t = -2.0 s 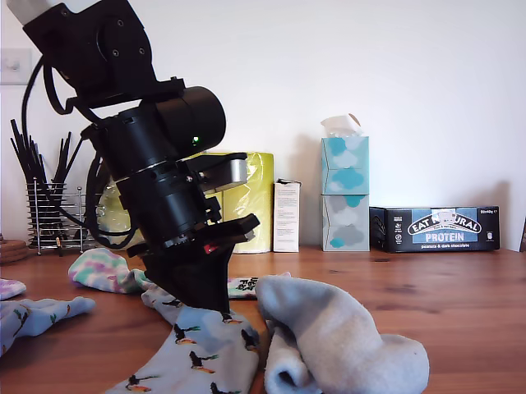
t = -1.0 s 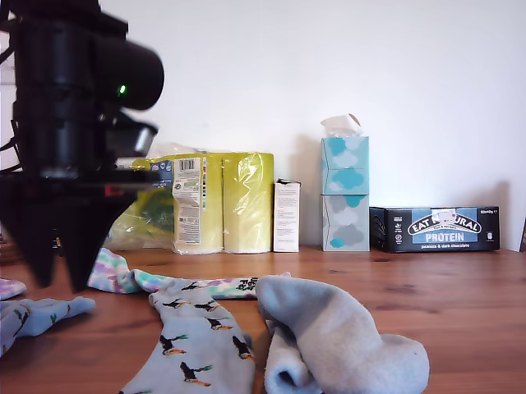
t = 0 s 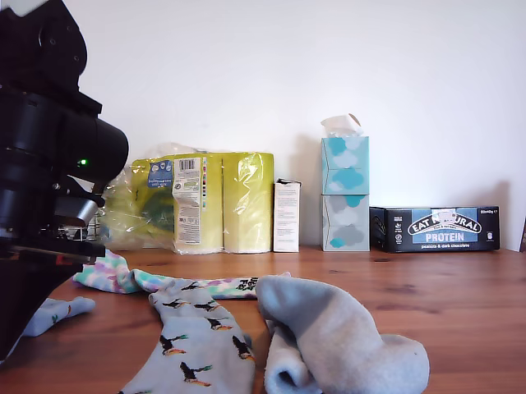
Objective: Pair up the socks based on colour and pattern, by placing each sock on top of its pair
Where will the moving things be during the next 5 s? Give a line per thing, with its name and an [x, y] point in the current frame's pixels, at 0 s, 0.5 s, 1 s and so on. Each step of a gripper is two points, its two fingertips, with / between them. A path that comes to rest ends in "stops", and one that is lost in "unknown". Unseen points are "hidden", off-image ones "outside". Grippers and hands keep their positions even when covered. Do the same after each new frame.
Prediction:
light blue toucan sock: [28, 322] [21, 333] [61, 310] [101, 318] [140, 333] [150, 334] [150, 334] [150, 334] [150, 334] [148, 335] [155, 316]
left gripper: [0, 353]/[2, 361] [10, 346]/[21, 352] [91, 248]/[105, 255] [137, 251]/[160, 257] [174, 280]/[206, 284] [159, 234]/[198, 225] [76, 270]/[88, 271] [85, 336]/[96, 342] [126, 353]/[139, 362] [122, 372]/[135, 376] [139, 344]/[152, 346]

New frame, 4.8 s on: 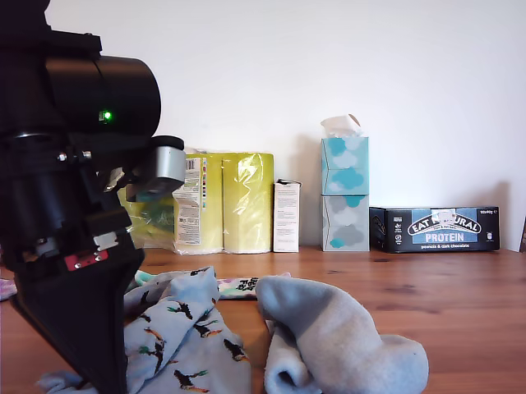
light blue toucan sock: [196, 346] [197, 346] [199, 350] [199, 350] [199, 350] [199, 350] [202, 349] [205, 348] stops
light blue toucan sock: [146, 335] [169, 287] [175, 337] [200, 341] [200, 340] [201, 341] [214, 335] [227, 328] [234, 324] stops
pastel tie-dye sock: [156, 280] [156, 280] [156, 280] [156, 280] [156, 280] [156, 280] [155, 279] [154, 278] [153, 277] [153, 277] [136, 280]
left gripper: [112, 392]/[123, 392] [179, 269]/[196, 273] [194, 325]/[212, 331] [136, 340]/[192, 317] [205, 259]/[216, 258] [178, 330]/[193, 330] [191, 287]/[203, 287] [203, 245]/[212, 244] [168, 207]/[175, 206] [100, 208]/[107, 207] [71, 247]/[78, 247]

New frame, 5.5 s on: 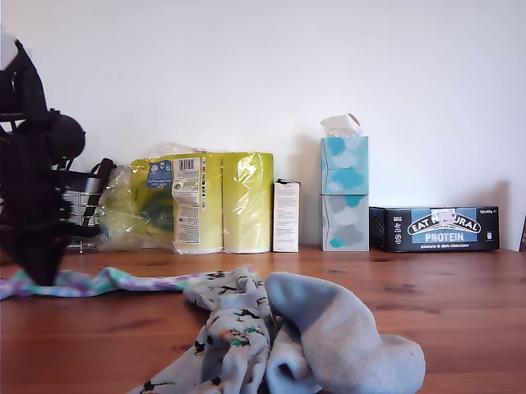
pastel tie-dye sock: [120, 282] [103, 305] [92, 318] [92, 318] [92, 318] [89, 324] [105, 344] [107, 349] stops
left gripper: [42, 286]/[49, 287] [38, 320]/[46, 321] [95, 301]/[102, 301] [131, 212]/[138, 210] [100, 280]/[107, 277] [75, 318]/[84, 318] [78, 353]/[89, 354] [45, 278]/[53, 278] outside outside outside

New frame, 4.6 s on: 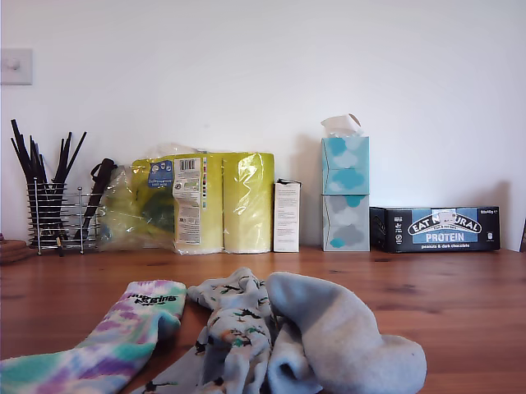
pastel tie-dye sock: hidden hidden hidden hidden [107, 239] [115, 279] [123, 319] stops
left gripper: outside outside outside outside [123, 215]/[138, 218] [111, 250]/[138, 241] [94, 269]/[130, 249] [69, 185]/[91, 172] [44, 101]/[53, 96] outside outside

